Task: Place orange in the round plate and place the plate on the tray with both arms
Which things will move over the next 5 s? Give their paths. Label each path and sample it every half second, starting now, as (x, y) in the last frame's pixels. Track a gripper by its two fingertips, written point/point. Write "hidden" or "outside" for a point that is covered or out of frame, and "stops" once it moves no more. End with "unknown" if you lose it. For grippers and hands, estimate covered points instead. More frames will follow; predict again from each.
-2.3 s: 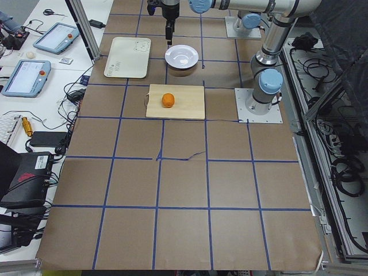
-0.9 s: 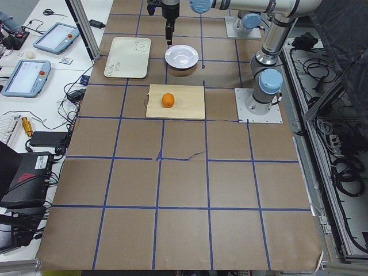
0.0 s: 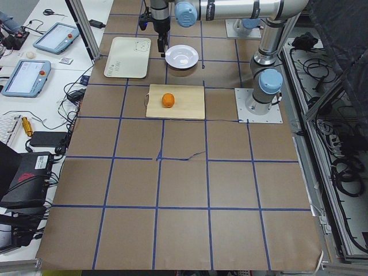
orange: (168, 100) (168, 100) (168, 99) (167, 93) (166, 88) (172, 65) (176, 55) (179, 56) stops
robot's left gripper: (164, 56)/(167, 45) (162, 91)/(163, 80) (166, 104)/(168, 94) (170, 109)/(171, 100) (167, 95)/(166, 85) (171, 69)/(170, 60) (180, 58)/(181, 50) (183, 62)/(184, 54) (178, 59)/(178, 48) (165, 48)/(165, 37) (168, 39)/(168, 29)
robot's right gripper: outside outside outside outside outside outside outside outside outside outside (169, 7)/(171, 2)

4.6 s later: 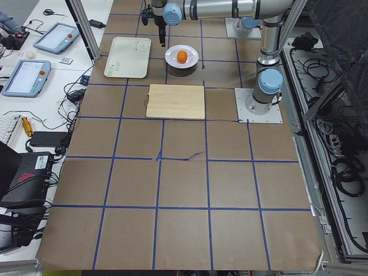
orange: (182, 56) (182, 56) (182, 56) (182, 56) (182, 56) (182, 56) (182, 56) (181, 56) (179, 56) (176, 56) (172, 52)
white round plate: (182, 57) (182, 57) (182, 57) (182, 57) (182, 57) (182, 57) (182, 57) (181, 57) (178, 56) (176, 55) (169, 50)
robot's left gripper: (164, 47)/(165, 36) (168, 39)/(169, 28) (169, 38)/(169, 28) (172, 39)/(172, 29) (172, 44)/(171, 33) (177, 43)/(176, 32) (176, 41)/(175, 30) stops
robot's right gripper: outside (168, 10)/(171, 5) (167, 29)/(169, 27) (167, 41)/(169, 41) (170, 48)/(171, 47) (173, 50)/(173, 50) (176, 53)/(175, 52) (177, 54)/(175, 53) (176, 54)/(175, 54) (173, 52)/(172, 52) (168, 48)/(167, 48)

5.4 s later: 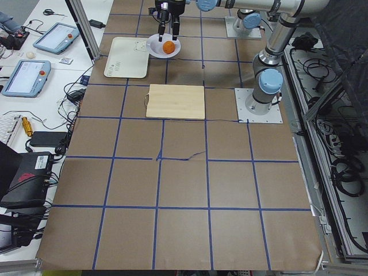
orange: (168, 47) (151, 46) (137, 45) (132, 46) (126, 47) (127, 48) (129, 51) (133, 55) stops
white round plate: (163, 45) (148, 45) (137, 45) (134, 47) (131, 50) (132, 51) stops
robot's right gripper: (161, 43)/(161, 43) (146, 40)/(146, 40) (135, 43)/(136, 43) (132, 46)/(133, 46) (132, 47)/(132, 47) (132, 47)/(132, 47) (132, 46)/(133, 46) (132, 28)/(135, 26) (153, 8)/(156, 3) outside outside

